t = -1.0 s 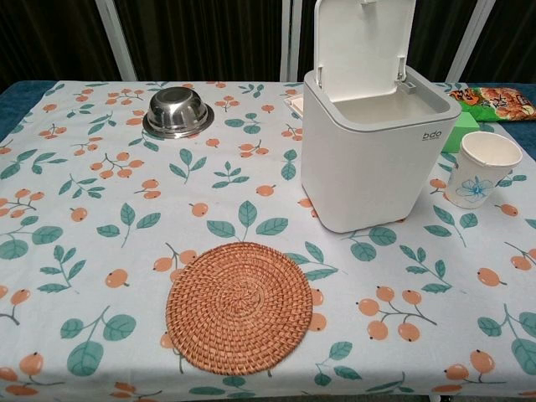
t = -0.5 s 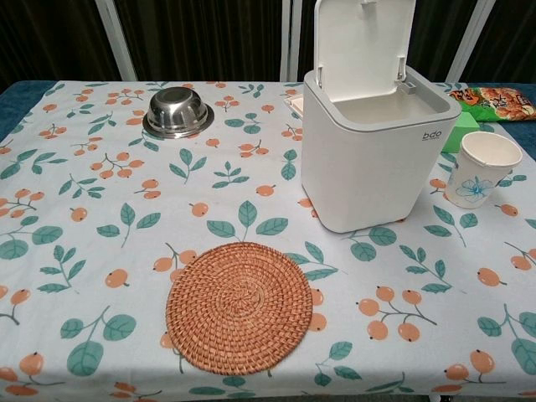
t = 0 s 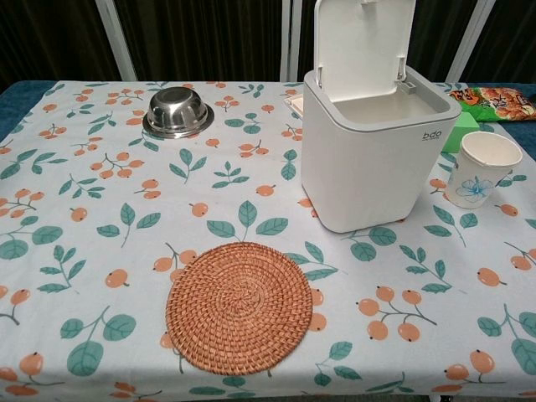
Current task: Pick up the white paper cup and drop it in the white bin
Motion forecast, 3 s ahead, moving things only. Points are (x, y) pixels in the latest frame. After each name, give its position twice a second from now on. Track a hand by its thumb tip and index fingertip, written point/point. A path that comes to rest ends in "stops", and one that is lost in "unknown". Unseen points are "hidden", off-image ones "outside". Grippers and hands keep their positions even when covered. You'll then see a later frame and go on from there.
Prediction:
white paper cup with blue flower: (482, 168) (482, 168) (484, 172) (499, 153) (510, 68) (455, 23) hidden
black and silver robot hand: outside (487, 190)/(458, 117) (478, 193)/(451, 133) (486, 187)/(454, 126) outside (459, 31)/(434, 0) (443, 36)/(423, 0)

